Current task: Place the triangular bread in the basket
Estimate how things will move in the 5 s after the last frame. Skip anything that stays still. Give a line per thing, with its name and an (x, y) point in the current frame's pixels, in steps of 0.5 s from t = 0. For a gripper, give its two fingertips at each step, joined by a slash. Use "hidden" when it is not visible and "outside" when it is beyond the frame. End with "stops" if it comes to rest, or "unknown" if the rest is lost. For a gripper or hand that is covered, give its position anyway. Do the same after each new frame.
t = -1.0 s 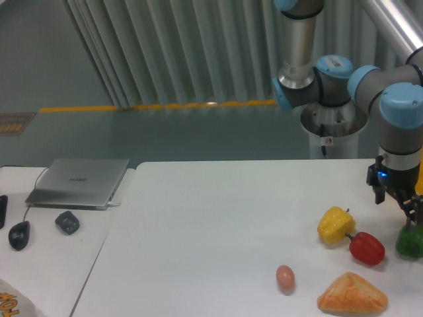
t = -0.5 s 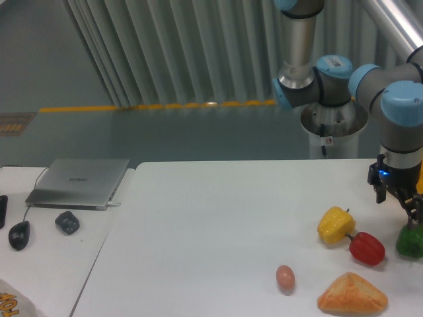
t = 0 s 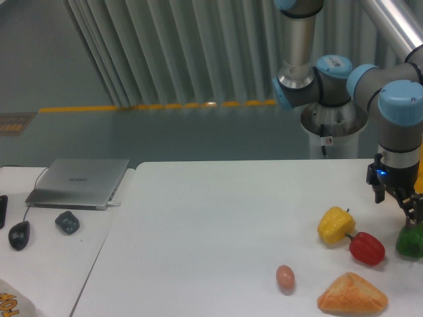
triangular bread: (352, 295) (352, 295) (352, 295) (352, 295) (352, 295) (352, 295) (352, 295) (353, 297) (353, 295) (361, 279) (387, 245)
gripper: (412, 226)/(381, 203) (414, 222)/(383, 200) (422, 218)/(387, 198) (403, 246)/(368, 225) (391, 277)/(366, 250) (378, 289)/(353, 263) (369, 292)/(345, 265) (368, 294)/(350, 277) (359, 286)/(359, 286) (361, 275)/(361, 275) (388, 232)/(388, 232)

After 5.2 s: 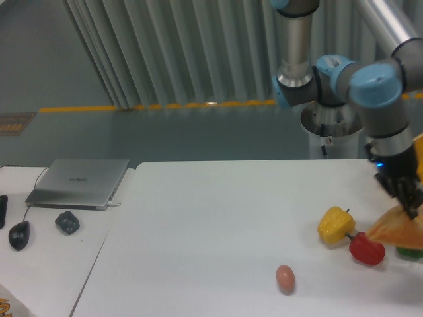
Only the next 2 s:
gripper: (413, 216)/(413, 216) outside outside outside outside

